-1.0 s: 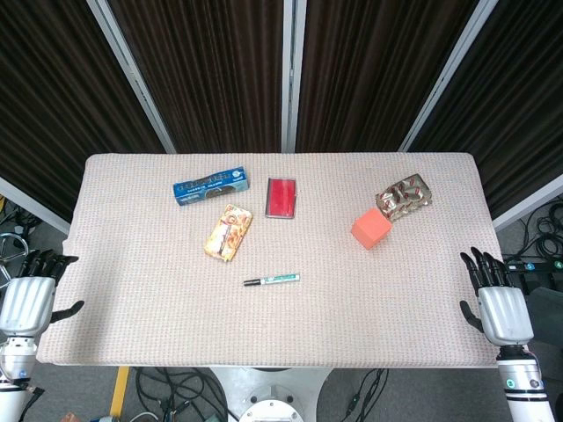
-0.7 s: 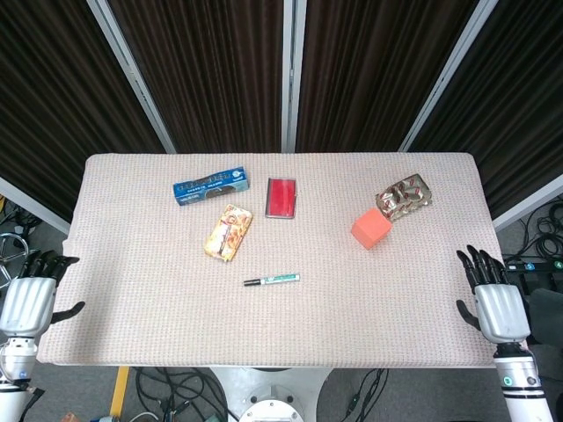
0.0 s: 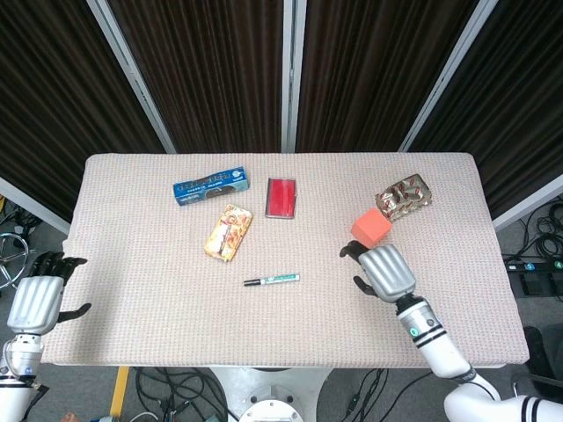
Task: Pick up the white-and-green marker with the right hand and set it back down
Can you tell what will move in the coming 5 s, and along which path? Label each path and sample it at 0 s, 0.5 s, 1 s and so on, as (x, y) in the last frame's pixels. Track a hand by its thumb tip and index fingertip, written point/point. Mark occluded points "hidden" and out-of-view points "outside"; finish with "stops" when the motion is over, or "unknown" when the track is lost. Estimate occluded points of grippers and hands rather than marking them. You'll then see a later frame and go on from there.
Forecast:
white-and-green marker: (273, 280) (273, 280) (273, 280) (273, 280) (272, 280) (271, 280) (271, 278) (276, 264) (287, 239) (269, 236) (265, 236)
black marker cap: (252, 282) (252, 282) (252, 282) (252, 282) (251, 282) (250, 283) (250, 282) (255, 266) (266, 238) (247, 236) (243, 236)
left robot hand: (90, 305)/(86, 261) (90, 306)/(87, 266) (85, 308)/(82, 268) (85, 310)/(81, 270) (83, 311)/(79, 271) (80, 312)/(76, 274) (82, 313)/(78, 274) (102, 298)/(99, 262) (150, 262)/(148, 232) (193, 254)/(191, 227) (212, 249)/(213, 222)
right robot hand: (355, 278)/(341, 255) (314, 285)/(304, 272) (297, 280)/(289, 269) (290, 281)/(282, 271) (288, 282)/(281, 273) (285, 282)/(278, 273) (284, 279)/(277, 270) (291, 266)/(284, 254) (303, 244)/(296, 224) (285, 239)/(279, 222) (281, 239)/(274, 222)

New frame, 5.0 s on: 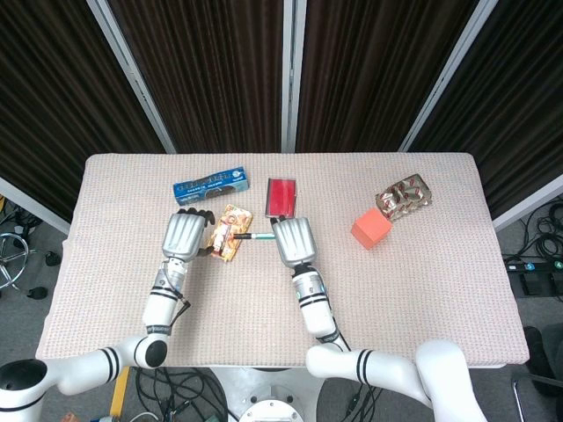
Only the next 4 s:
white-and-green marker: (265, 236) (260, 236) (254, 236) (248, 236) (245, 236) (255, 237) (284, 245) (307, 264) (307, 270)
black marker cap: (243, 236) (238, 237) (232, 236) (226, 236) (223, 237) (218, 237) (202, 248) (194, 271) (196, 273)
left robot hand: (212, 249)/(213, 222) (220, 246)/(220, 225) (223, 244)/(223, 226) (222, 244)/(221, 228) (222, 242)/(221, 232) (217, 240)/(215, 233) (203, 252)/(199, 245) (192, 274)/(188, 256) (191, 275)/(188, 242)
right robot hand: (281, 239)/(274, 222) (276, 240)/(268, 222) (269, 239)/(262, 222) (264, 239)/(257, 222) (261, 239)/(254, 222) (268, 240)/(261, 222) (294, 248)/(287, 231) (321, 268)/(313, 239) (327, 276)/(315, 231)

